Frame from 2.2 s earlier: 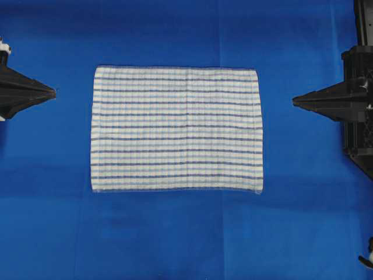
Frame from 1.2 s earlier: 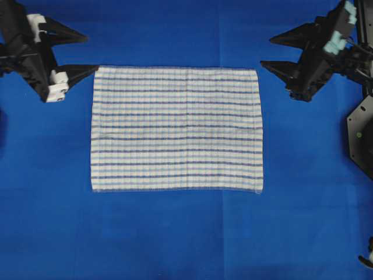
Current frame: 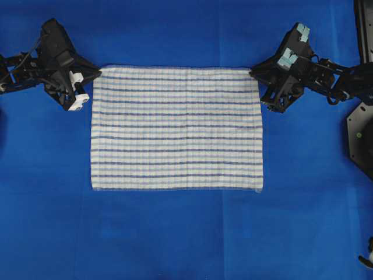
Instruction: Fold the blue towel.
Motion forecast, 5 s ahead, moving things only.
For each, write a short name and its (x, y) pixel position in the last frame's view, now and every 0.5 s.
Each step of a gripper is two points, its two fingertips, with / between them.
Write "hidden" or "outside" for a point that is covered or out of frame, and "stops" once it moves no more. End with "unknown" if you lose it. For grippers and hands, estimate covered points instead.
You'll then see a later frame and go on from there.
blue-striped white towel: (177, 128) (177, 127) (177, 127) (177, 141) (177, 156) stops
robot's left gripper: (98, 71)/(100, 74) (101, 68)/(103, 71) (98, 66)/(100, 69) (90, 101)/(91, 105) (83, 148)/(82, 152) (100, 164)/(99, 169) (100, 153)/(96, 179) (96, 121)/(96, 147) (105, 120)/(107, 144) (104, 129)/(106, 143) (105, 134)/(105, 137)
robot's right gripper: (252, 74)/(256, 70) (253, 69)/(254, 66) (255, 65)/(257, 62) (262, 98)/(263, 95) (270, 135)/(270, 132) (259, 156)/(260, 153) (255, 177)/(257, 145) (250, 144)/(256, 114) (244, 135)/(253, 108) (244, 137)/(251, 115) (247, 129)/(247, 127)

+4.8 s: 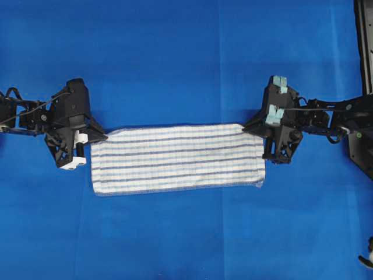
blue-striped white towel: (177, 159) (178, 154) (180, 150) (189, 133) (206, 119) (226, 107) (226, 109) (205, 113) (195, 115) (186, 117) (183, 119)
robot's left gripper: (105, 134)/(105, 137) (103, 123)/(104, 126) (105, 131)/(105, 134) (138, 158)/(138, 161) (192, 167)/(192, 171) (237, 176)/(237, 179) (235, 182)/(235, 185) (202, 180)/(202, 184) (183, 181)/(183, 184) (178, 171)/(180, 196) (156, 160)/(158, 195)
robot's right gripper: (247, 129)/(248, 127) (246, 128)/(247, 126) (247, 127)/(248, 125) (244, 88)/(245, 86) (226, 38)/(227, 36) (233, 24)/(234, 22) (222, 25)/(223, 23) (194, 27)/(194, 25) (179, 32)/(180, 29) (172, 44)/(185, 14) (175, 42)/(188, 12)

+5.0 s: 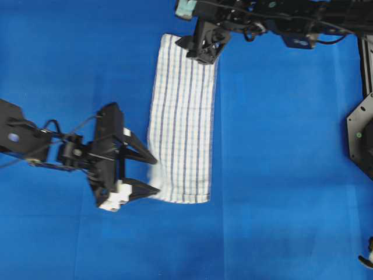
blue-striped white towel: (182, 119) (182, 119) (182, 119) (181, 120) (181, 120) (181, 120) (181, 119) (180, 117) (179, 117) (178, 142) (177, 154)
robot's left gripper: (155, 159)/(157, 194) (137, 123)/(139, 161) (135, 92)/(140, 129) (141, 28)/(153, 63) (152, 18)/(167, 48) (158, 23)/(172, 49) (167, 40)/(169, 44) (165, 37)/(167, 41) (161, 40)/(163, 45) (156, 113)/(157, 118) (151, 167)/(151, 172)
robot's right gripper: (175, 42)/(188, 11) (204, 56)/(217, 22) (223, 65)/(236, 32) (221, 42)/(238, 14) (212, 45)/(231, 23) (212, 51)/(231, 34) (215, 49)/(217, 47) (210, 44)/(212, 42) (210, 48)/(212, 45) (207, 114)/(208, 111) (205, 153)/(206, 149)

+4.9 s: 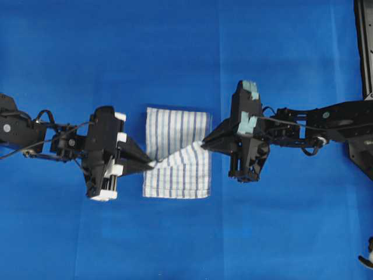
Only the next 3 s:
robot's left gripper: (152, 162)/(152, 167) (154, 173)/(154, 179) (155, 162)/(153, 186) (143, 153)/(139, 186) (106, 141)/(98, 177) (70, 131)/(60, 166) (52, 127)/(42, 161)
robot's right gripper: (204, 146)/(205, 143) (205, 162)/(206, 159) (202, 171)/(204, 160) (204, 183)/(205, 146) (243, 166)/(240, 125) (289, 157)/(284, 118) (292, 151)/(289, 114)

